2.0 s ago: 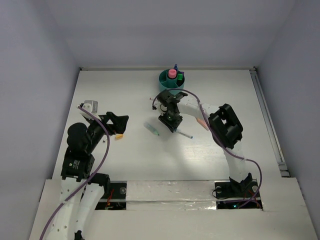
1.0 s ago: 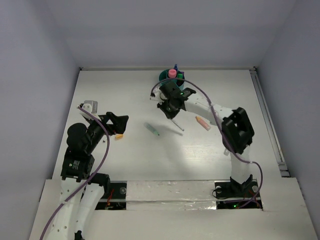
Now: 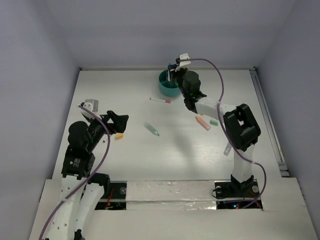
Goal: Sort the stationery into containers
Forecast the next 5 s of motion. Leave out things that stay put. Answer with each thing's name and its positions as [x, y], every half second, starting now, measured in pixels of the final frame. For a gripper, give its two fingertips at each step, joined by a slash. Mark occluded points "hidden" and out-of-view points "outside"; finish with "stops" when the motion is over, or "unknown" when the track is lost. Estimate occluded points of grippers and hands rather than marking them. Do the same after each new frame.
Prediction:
blue-capped white marker: [169, 73] [171, 79] [169, 83] [167, 86] hidden hidden hidden hidden hidden hidden hidden
pink-capped white marker: [160, 101] [160, 101] [160, 101] [160, 101] [160, 101] [160, 101] [160, 101] [160, 103] [167, 114] [167, 116] [167, 117]
robot's right gripper: [170, 65]/[172, 65] [172, 70]/[174, 70] [169, 76]/[175, 74] [149, 74]/[153, 69] [148, 102]/[153, 95] [149, 102]/[153, 95] [150, 100]/[154, 94] [152, 99]/[153, 98] [160, 111]/[162, 109] [159, 111]/[163, 108] [158, 110]/[158, 110]

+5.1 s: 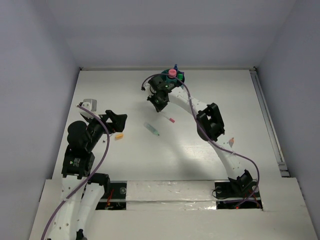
pink-capped white marker: [166, 117] [168, 102] [172, 71] [166, 76] [165, 81] [165, 79] [166, 82] [166, 85] hidden [166, 85] [166, 85]
robot's left gripper: [110, 114]/[126, 114] [110, 114]/[126, 114] [110, 114]/[126, 114] [110, 114]/[126, 114] [110, 114]/[126, 114] [110, 114]/[126, 114] [110, 114]/[126, 114] [109, 114]/[125, 113] [94, 113]/[112, 110] [92, 114]/[109, 110] [92, 114]/[109, 110]
robot's right gripper: [158, 110]/[158, 110] [158, 77]/[158, 77] [170, 59]/[170, 59] [165, 65]/[165, 65] [163, 69]/[163, 69] [162, 66]/[162, 66] [160, 72]/[163, 69] [158, 69]/[158, 68] [121, 117]/[121, 115] [111, 138]/[113, 126] [109, 142]/[109, 131]

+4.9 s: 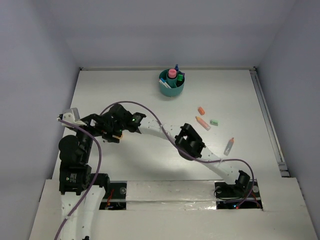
purple-capped white marker: [112, 134] [114, 132] [125, 120] [144, 115] [154, 116] [154, 117] [161, 125] [162, 125] [162, 125] [162, 111] [167, 69]
robot's right gripper: [108, 141]/[109, 129] [108, 135]/[108, 133] [120, 118]/[121, 117] [141, 111]/[142, 110] [150, 115]/[154, 111] [146, 114]/[149, 110] [149, 117]/[154, 110] [154, 119]/[159, 113] [154, 119]/[156, 117] [156, 112]/[156, 112] [166, 53]/[167, 53]

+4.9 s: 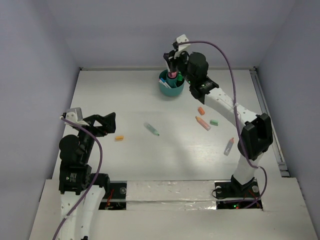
purple-capped white marker: [168, 67] [166, 75] [165, 80] [166, 83] stops
robot's left gripper: [97, 113]/[114, 111] [97, 113]/[115, 111] [98, 113]/[115, 111] [98, 113]/[115, 111] [98, 113]/[115, 111] [104, 113]/[121, 112] [107, 114]/[123, 113] [109, 114]/[125, 114] [109, 114]/[125, 114] [110, 114]/[126, 114] [113, 115]/[129, 118]
robot's right gripper: [164, 55]/[165, 55] [162, 64]/[163, 64] [161, 69]/[162, 69] [162, 70]/[164, 69] [171, 73]/[175, 72] [186, 104]/[186, 104] [191, 122]/[203, 121] [187, 123]/[196, 121] [165, 130]/[174, 125] [208, 117]/[223, 120] [230, 129]/[240, 137]

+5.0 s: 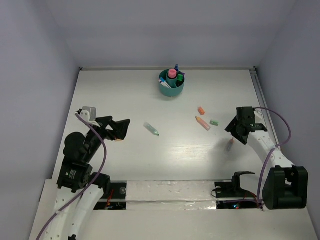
grey highlighter with orange tip: [229, 146] [229, 145] [227, 143] [218, 136] [186, 127] [171, 121] [167, 122] [167, 121] [165, 122] [163, 124] [166, 117]
robot's left gripper: [113, 115]/[129, 118] [114, 116]/[131, 119] [115, 117]/[131, 120] [125, 118]/[139, 122] [151, 125]/[158, 128] [161, 129]/[168, 130] [166, 126]/[169, 126] [166, 125]/[170, 126] [169, 127]/[170, 127] [162, 132]/[163, 132] [169, 122]/[170, 122]
robot's right gripper: [230, 130]/[241, 138] [225, 138]/[233, 144] [224, 141]/[227, 143] [220, 137]/[224, 140] [181, 124]/[185, 125] [169, 116]/[172, 116] [165, 118]/[169, 118] [165, 118]/[168, 119] [166, 117]/[169, 117] [187, 110]/[194, 111] [198, 118]/[204, 120]

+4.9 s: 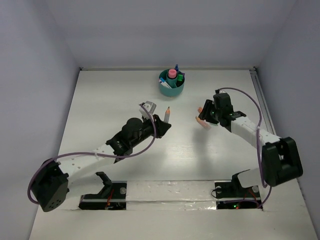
orange highlighter cap: [201, 110] hidden hidden [202, 107] [201, 107] [201, 107] [201, 106] [192, 105] [182, 105] [172, 104] [170, 103]
robot's left gripper: [168, 124]/[169, 124] [167, 123]/[168, 123] [168, 123]/[169, 123] [168, 123]/[169, 123] [168, 123]/[169, 123] [168, 123]/[169, 124] [168, 123]/[169, 124] [164, 120]/[165, 121] [160, 119]/[161, 119] [165, 122]/[165, 123] [165, 122]/[166, 123]
robot's right gripper: [199, 116]/[205, 117] [194, 115]/[200, 117] [194, 111]/[200, 113] [197, 109]/[205, 113] [195, 103]/[205, 107] [198, 102]/[206, 105] [198, 103]/[206, 104] [201, 103]/[204, 103] [185, 91]/[189, 91] [170, 96]/[173, 97] [167, 96]/[170, 97]

